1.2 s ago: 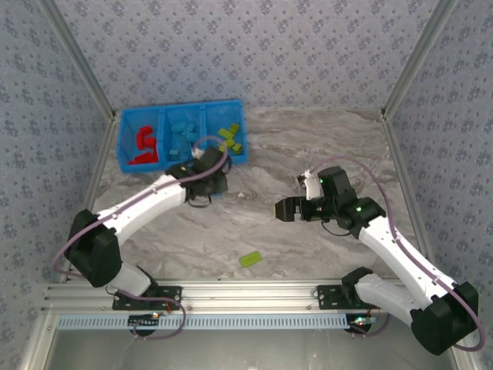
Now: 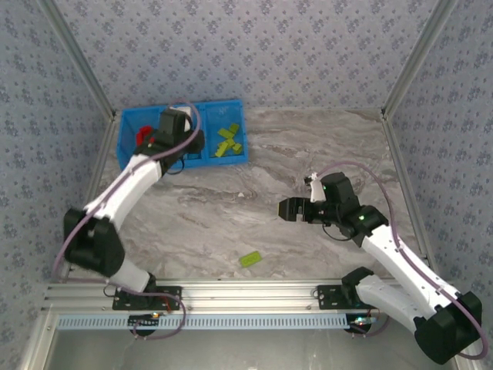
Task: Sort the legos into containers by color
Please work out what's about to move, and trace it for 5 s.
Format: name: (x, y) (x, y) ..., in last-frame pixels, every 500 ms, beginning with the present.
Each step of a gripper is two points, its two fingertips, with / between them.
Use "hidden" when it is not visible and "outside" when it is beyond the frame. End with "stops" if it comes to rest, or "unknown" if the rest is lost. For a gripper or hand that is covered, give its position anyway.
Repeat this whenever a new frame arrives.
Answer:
long green lego brick: (250, 259) (250, 259) (250, 259) (250, 259) (232, 222) hidden hidden hidden (226, 143) stops
robot's left gripper: (186, 137)/(199, 137) (235, 212)/(242, 226) (252, 250)/(260, 268) (250, 254)/(254, 262) (239, 230)/(243, 235) (150, 156)/(157, 154) (138, 137)/(144, 133) (170, 116)/(176, 115) (229, 129)/(239, 130) (189, 132)/(204, 133) (139, 195)/(168, 192)
robot's right gripper: (279, 209)/(298, 210) (278, 213)/(298, 214) (279, 215)/(299, 216) (280, 214)/(300, 215) (277, 209)/(297, 211) (254, 189)/(271, 188) (246, 189)/(263, 186) (252, 189)/(270, 186) (258, 192)/(277, 189) (303, 173)/(330, 178) (335, 180)/(362, 184)

